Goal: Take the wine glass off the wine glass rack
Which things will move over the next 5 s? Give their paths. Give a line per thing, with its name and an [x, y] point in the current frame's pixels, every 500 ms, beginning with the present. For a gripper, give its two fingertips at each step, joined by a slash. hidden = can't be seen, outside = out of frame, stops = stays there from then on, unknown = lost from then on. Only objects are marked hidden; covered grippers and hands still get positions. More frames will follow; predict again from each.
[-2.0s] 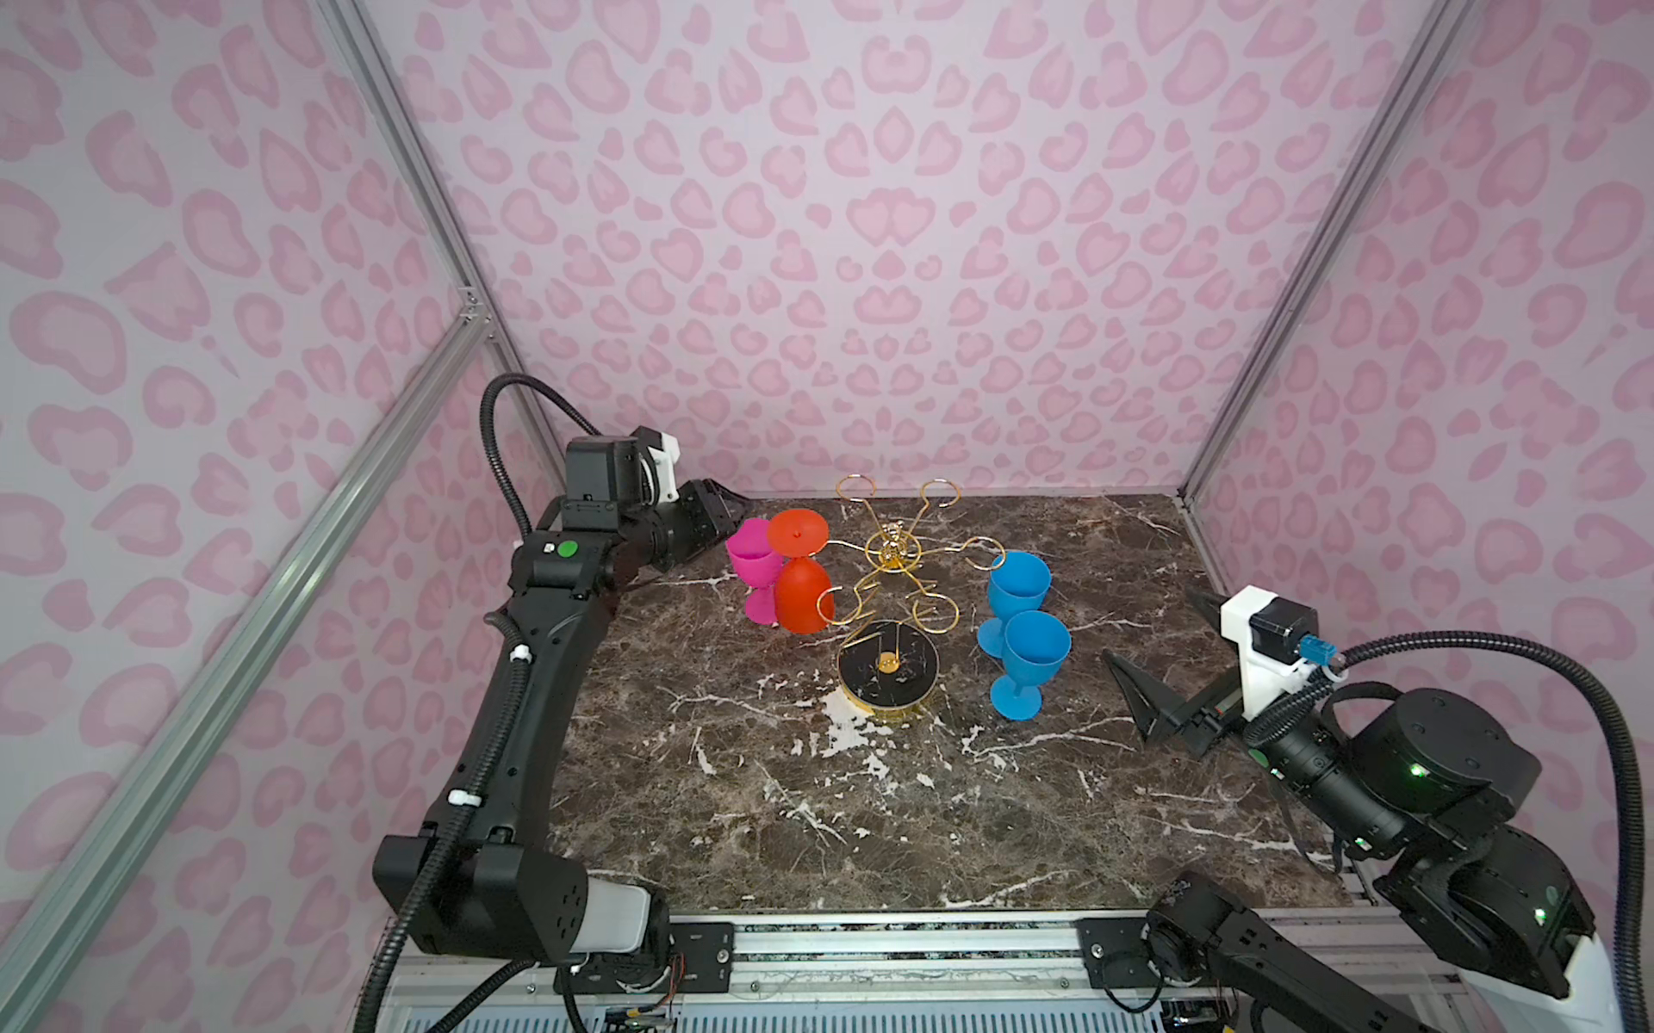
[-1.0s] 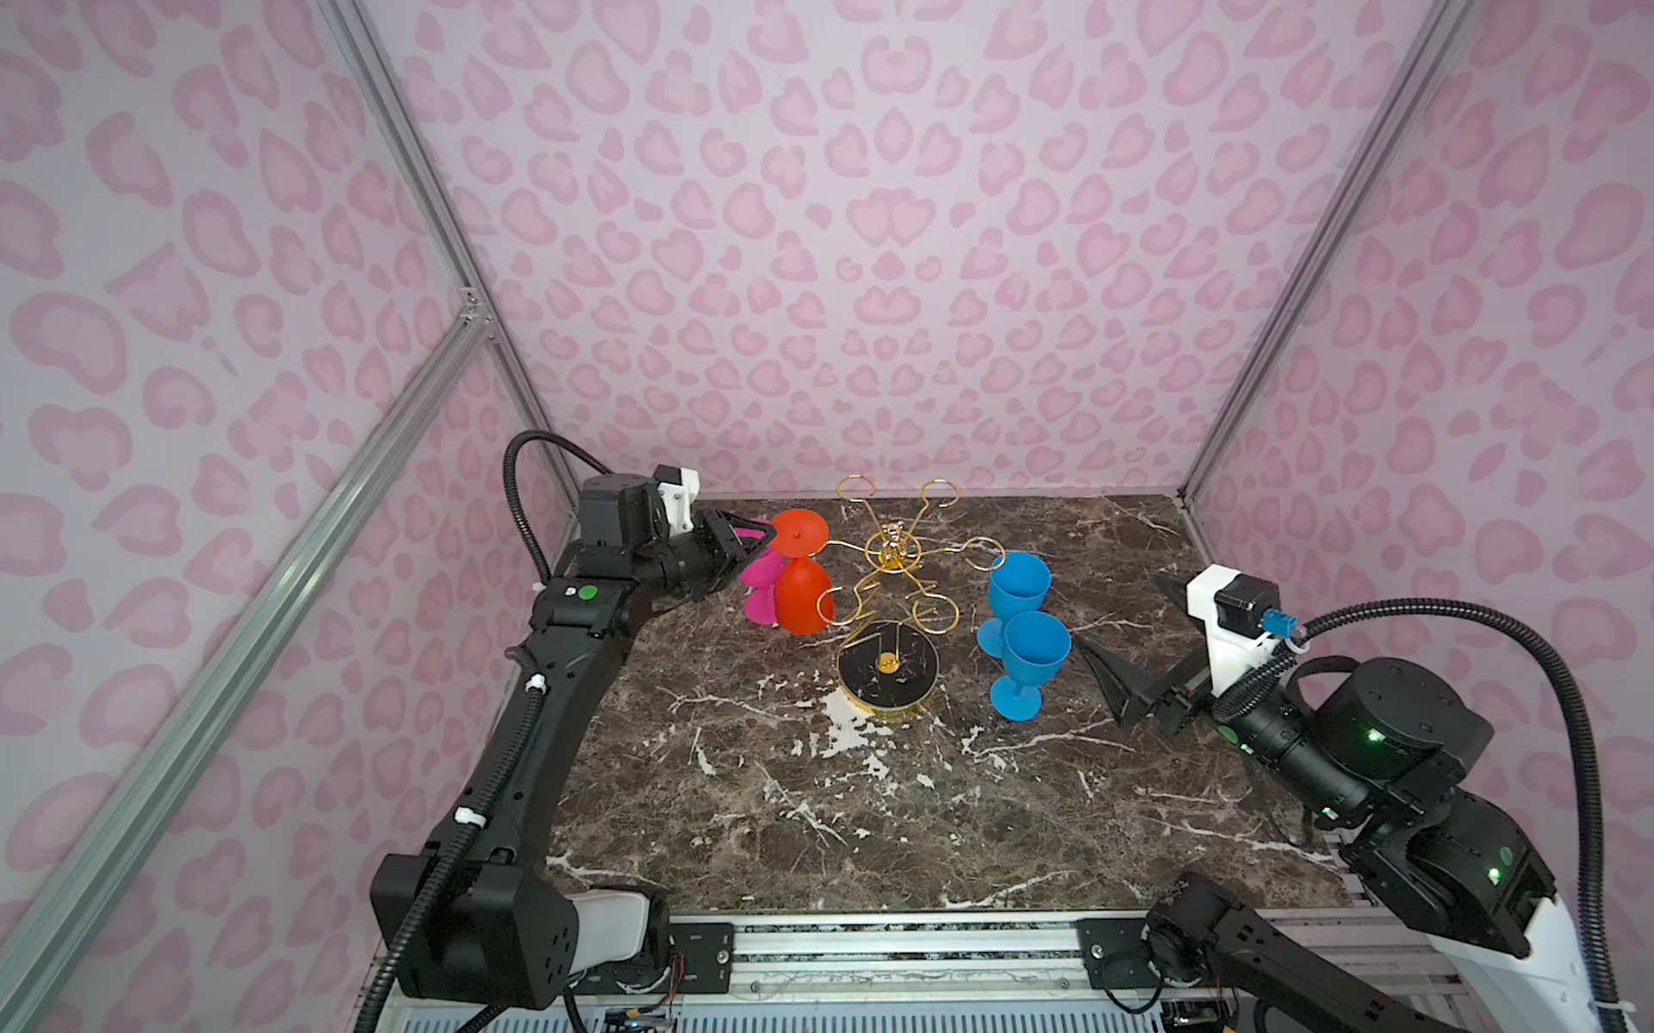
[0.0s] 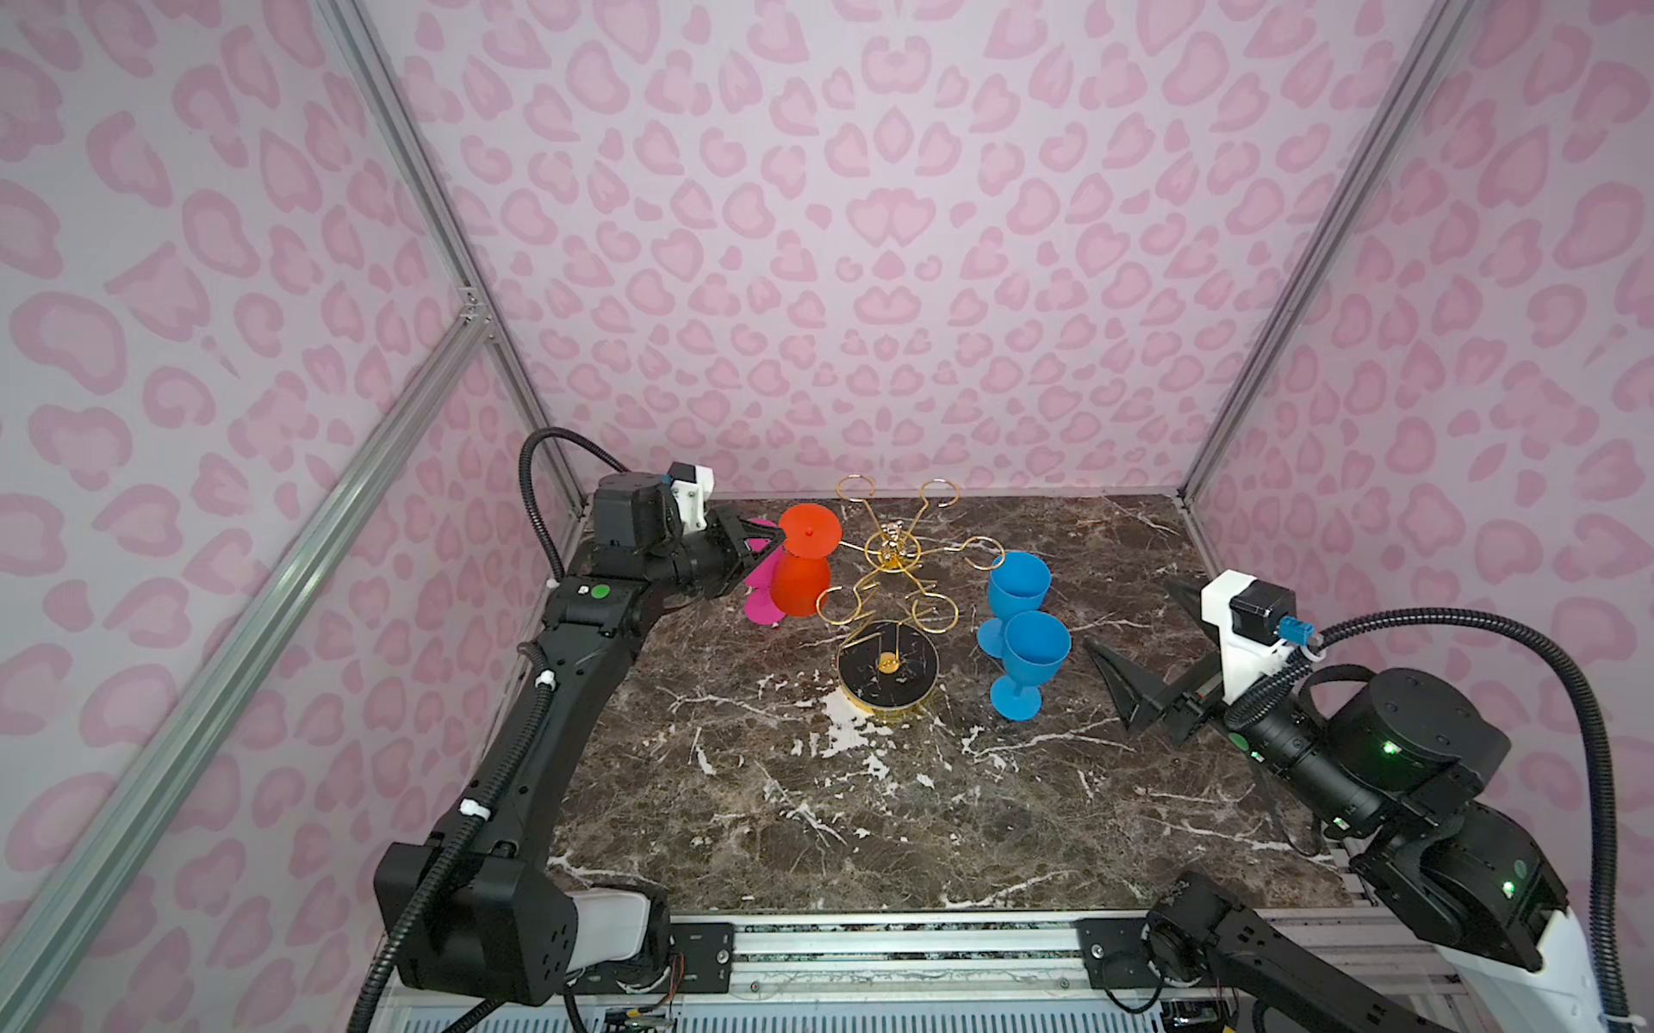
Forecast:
red-orange wine glass: [804, 563] [797, 570] [789, 573] [808, 554] [811, 555] [820, 555] [825, 553] [826, 533] [812, 502] [777, 474] [770, 459]
robot's left gripper: [781, 536]/[783, 535] [778, 543]/[779, 541] [772, 545]/[773, 544] [787, 524]/[787, 522] [796, 524]/[797, 522] [801, 525]/[801, 524] [807, 523]/[807, 521] [809, 501]/[810, 499] [796, 474]/[797, 473] [768, 456]/[769, 455] [775, 458]/[777, 457]
robot's right gripper: [1085, 640]/[1160, 582] [1089, 643]/[1164, 586] [1092, 645]/[1168, 588] [1099, 649]/[1174, 593] [1089, 644]/[1165, 588] [1087, 644]/[1162, 588] [1090, 645]/[1165, 589] [1090, 645]/[1165, 589] [1094, 641]/[1169, 586] [1058, 565]/[1135, 525] [1038, 507]/[1105, 485]

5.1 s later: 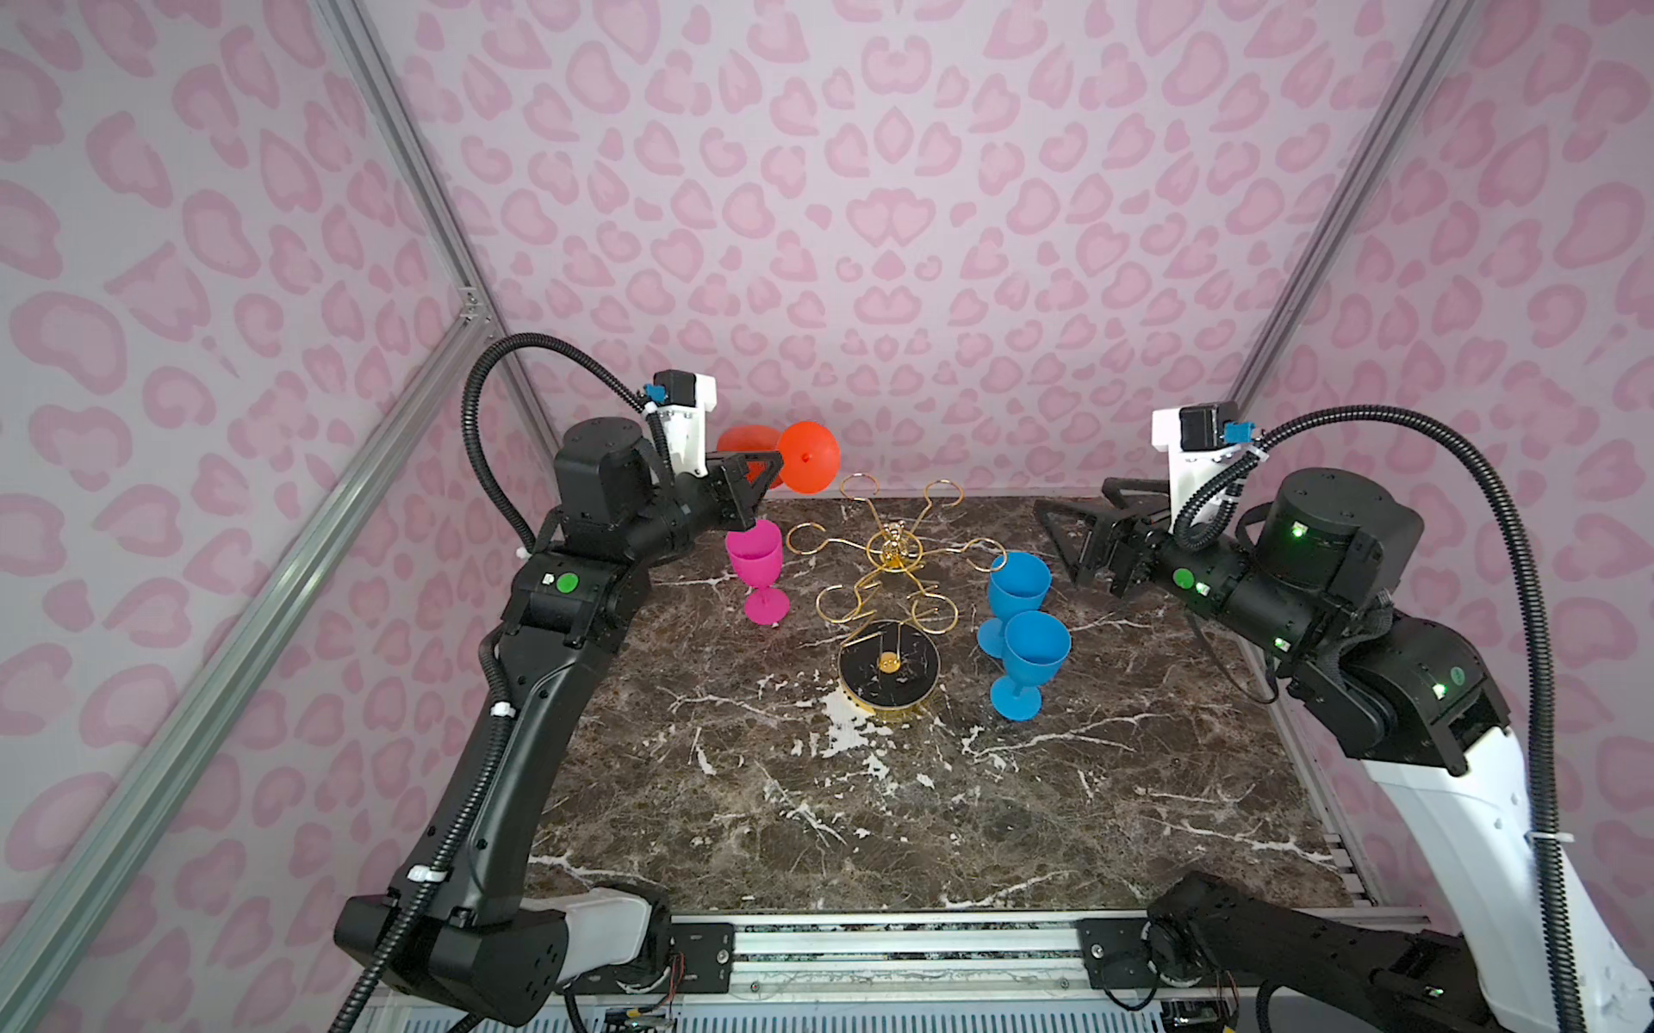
red-orange wine glass: [770, 457] [824, 462] [873, 467] [939, 472] [977, 481] [988, 483] [990, 486] [993, 494] [995, 525] [997, 556] [983, 589]
robot's left gripper: [780, 459]/[782, 459] [834, 489]/[836, 490] [899, 541]/[901, 544] [955, 570]/[956, 573] [984, 585]/[985, 588] [993, 590]/[994, 593] [994, 591]/[994, 594] [978, 568]/[993, 615] [850, 495]/[906, 521] [877, 527]/[901, 509] [903, 560]/[922, 539]
robot's right gripper: [1038, 505]/[1103, 486] [1013, 508]/[1066, 493] [1010, 511]/[1055, 502] [999, 528]/[1027, 523] [986, 542]/[1001, 539] [986, 549]/[993, 548] [987, 550]/[990, 549] [989, 551]/[992, 550] [1011, 561]/[1015, 558] [1022, 611]/[1025, 606] [1016, 642]/[1019, 636]

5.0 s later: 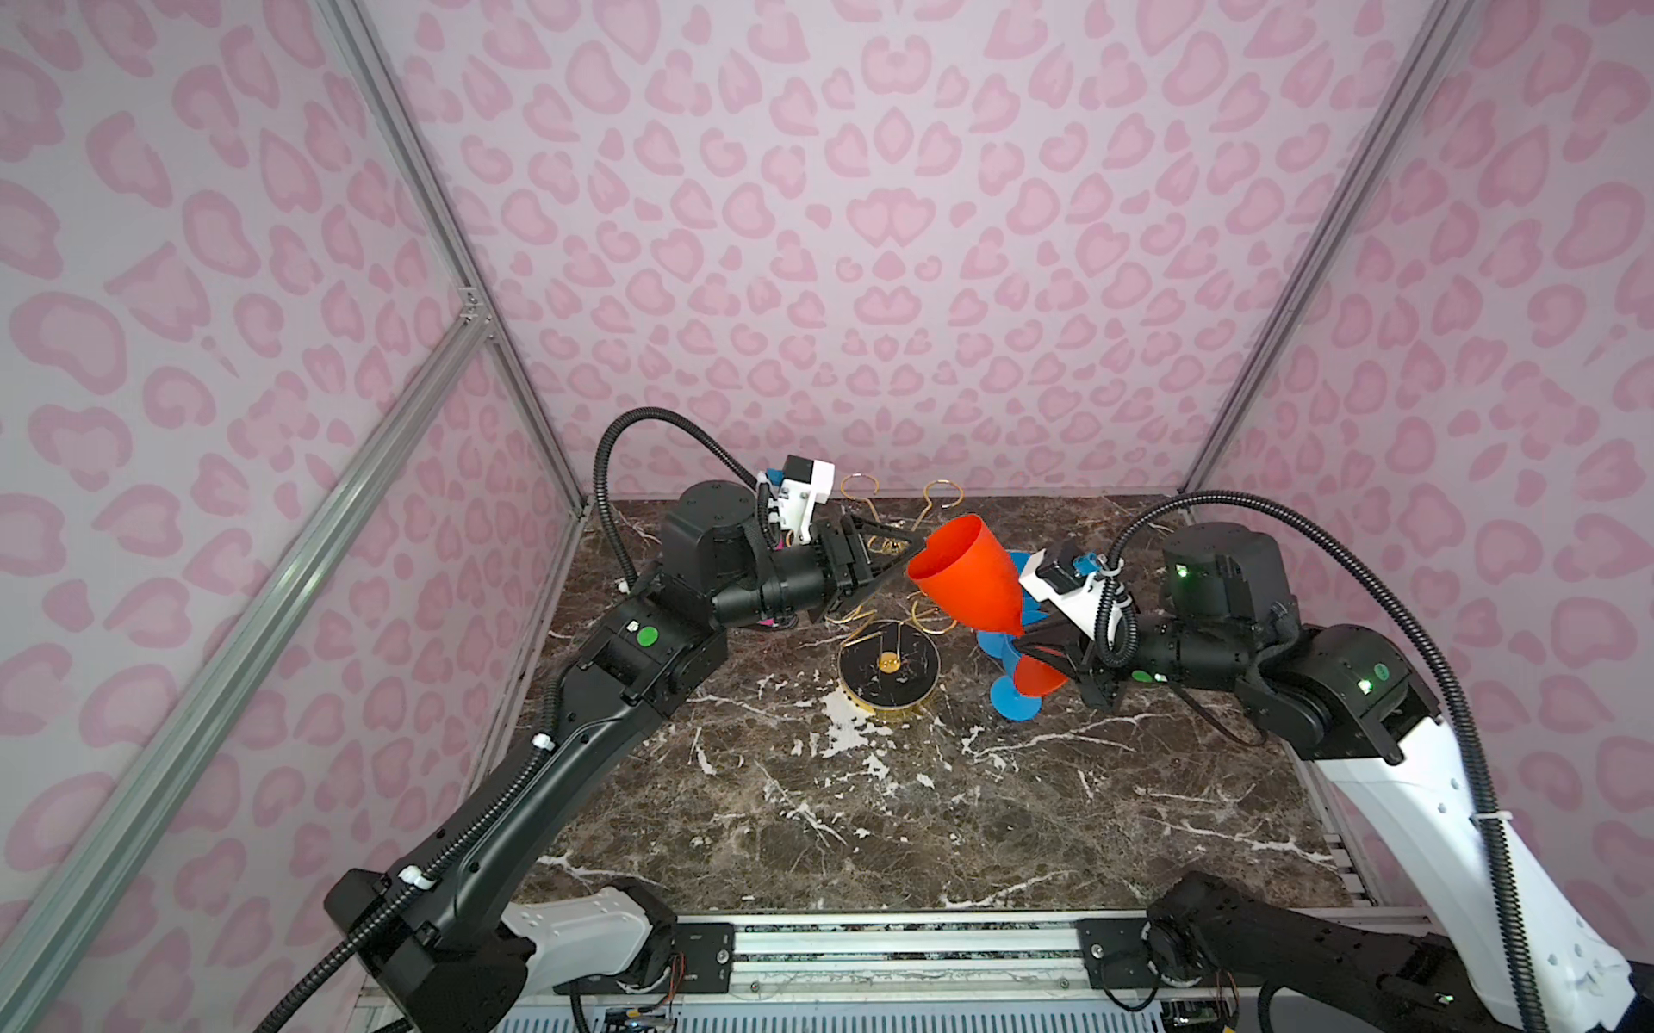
red-orange wine glass: [982, 591] [977, 609] [977, 617] [984, 605] [963, 571] [852, 546] [734, 538] [700, 579] [736, 632] [753, 636] [760, 626]
robot's left gripper: [904, 563]/[922, 542] [917, 583]/[927, 574] [922, 592]/[923, 591] [924, 589]/[925, 587] [898, 558]/[899, 557] [740, 459]/[741, 457] [613, 479]/[615, 477] [650, 578]/[653, 576] [699, 622]/[702, 621] [719, 612]/[722, 611] [727, 592]/[729, 592]
robot's right gripper: [1016, 643]/[1019, 637] [1012, 656]/[1015, 649] [1018, 661]/[1020, 654] [1018, 685]/[1056, 602] [1131, 622]/[1218, 546] [1138, 625]/[1230, 566] [1099, 634]/[1180, 573] [1086, 635]/[1164, 575] stops

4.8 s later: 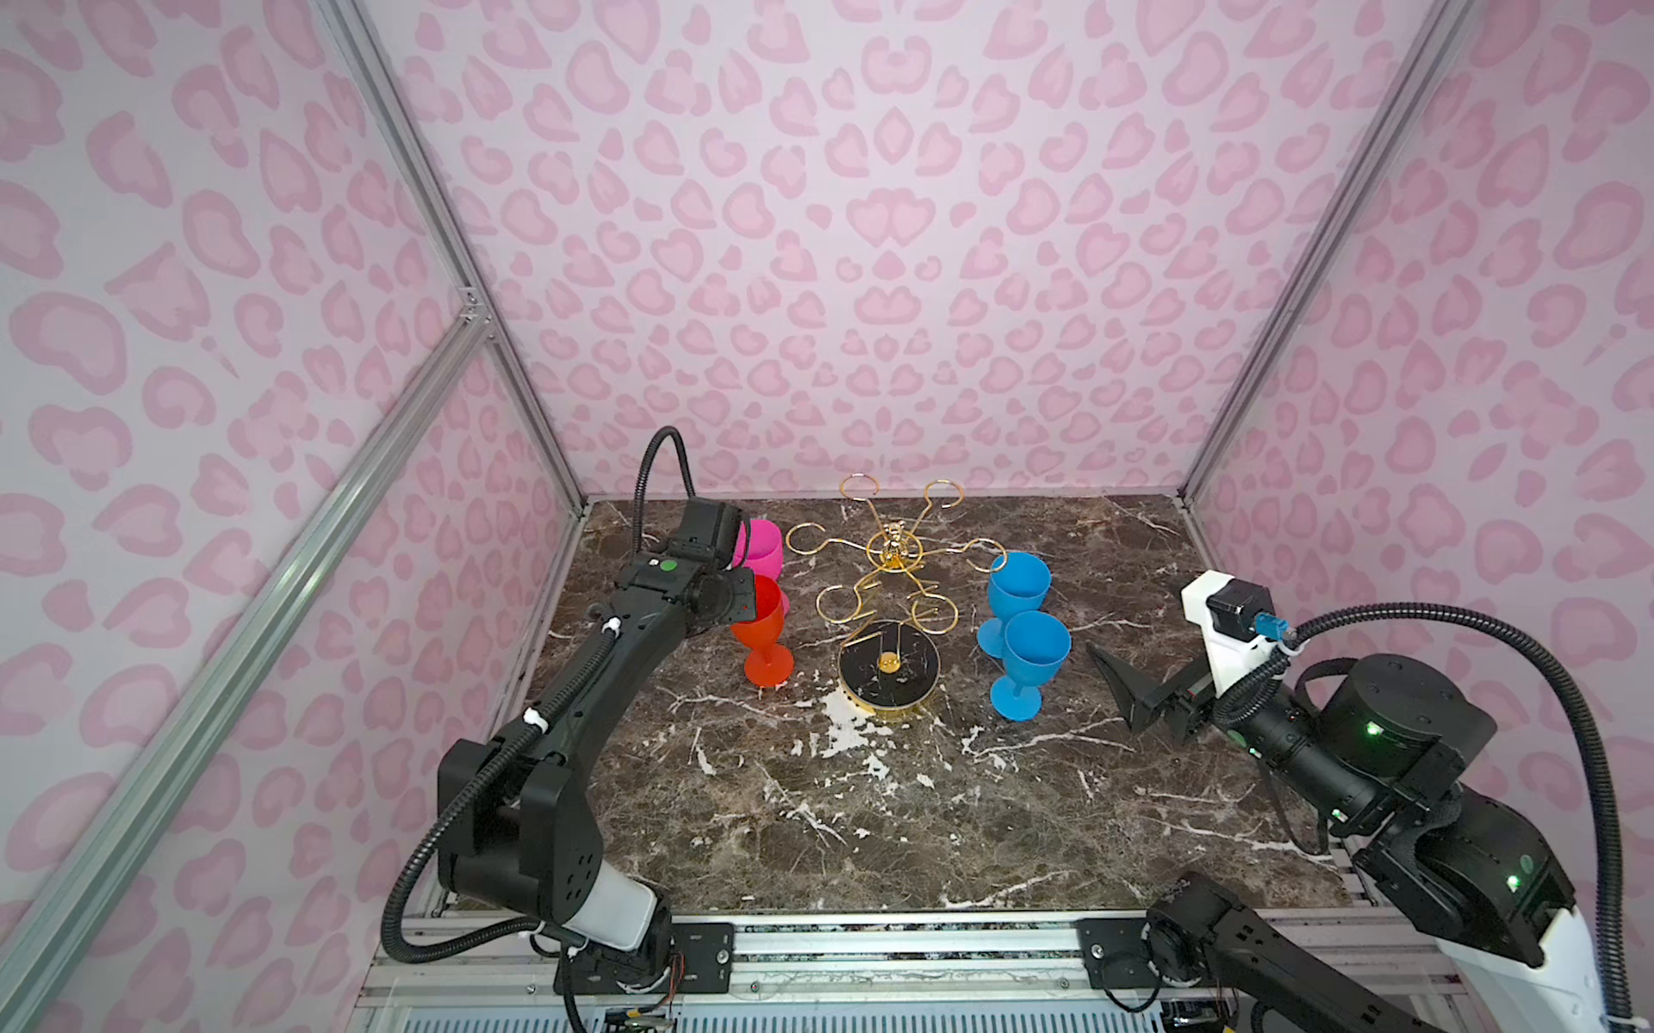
robot's left gripper: [725, 599]/[727, 599] [730, 594]/[732, 594] [733, 595]/[736, 595] [735, 598]/[738, 598] [731, 601]/[741, 601] [711, 585]/[739, 584] [637, 564]/[681, 556] [593, 652]/[650, 632] [625, 654]/[689, 638] [631, 643]/[694, 633] [633, 637]/[697, 630]
robot's right gripper: [1088, 643]/[1165, 585] [1088, 643]/[1164, 585] [1089, 645]/[1166, 587] [1092, 647]/[1169, 589] [1094, 651]/[1171, 593] [1097, 649]/[1175, 591] [1124, 618]/[1219, 583] [1196, 622]/[1280, 646] [1127, 669]/[1196, 688] [1085, 637]/[1152, 644] [1093, 623]/[1161, 632]

